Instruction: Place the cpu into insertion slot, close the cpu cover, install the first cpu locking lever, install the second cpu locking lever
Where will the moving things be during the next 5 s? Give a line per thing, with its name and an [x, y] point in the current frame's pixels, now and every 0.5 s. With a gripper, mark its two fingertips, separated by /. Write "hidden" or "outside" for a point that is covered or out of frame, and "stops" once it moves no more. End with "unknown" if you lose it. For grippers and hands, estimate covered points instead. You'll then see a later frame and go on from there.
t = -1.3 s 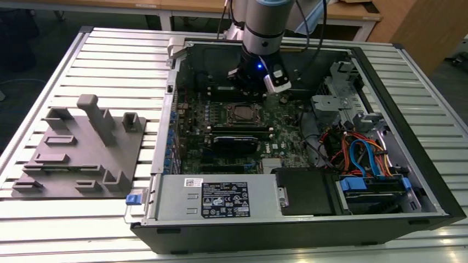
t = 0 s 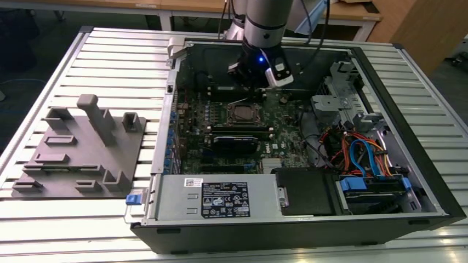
gripper: [248, 99]/[248, 99] [249, 98]/[248, 98] [249, 92]/[249, 92] [251, 75]/[250, 75] [252, 63]/[251, 63] [252, 62]/[252, 62] [252, 62]/[252, 62] [252, 62]/[252, 62] [251, 64]/[251, 64] [251, 68]/[250, 68] [250, 70]/[250, 70]

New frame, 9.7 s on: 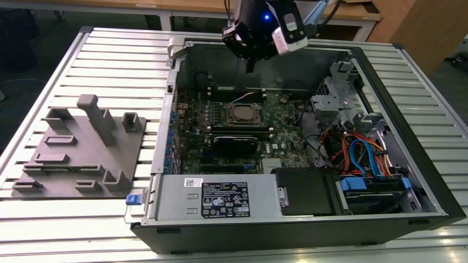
gripper: [247, 76]/[247, 76] [247, 79]/[247, 79] [247, 81]/[246, 81] [247, 82]/[246, 82] [247, 82]/[246, 82] [246, 84]/[246, 84] [246, 86]/[246, 86] stops

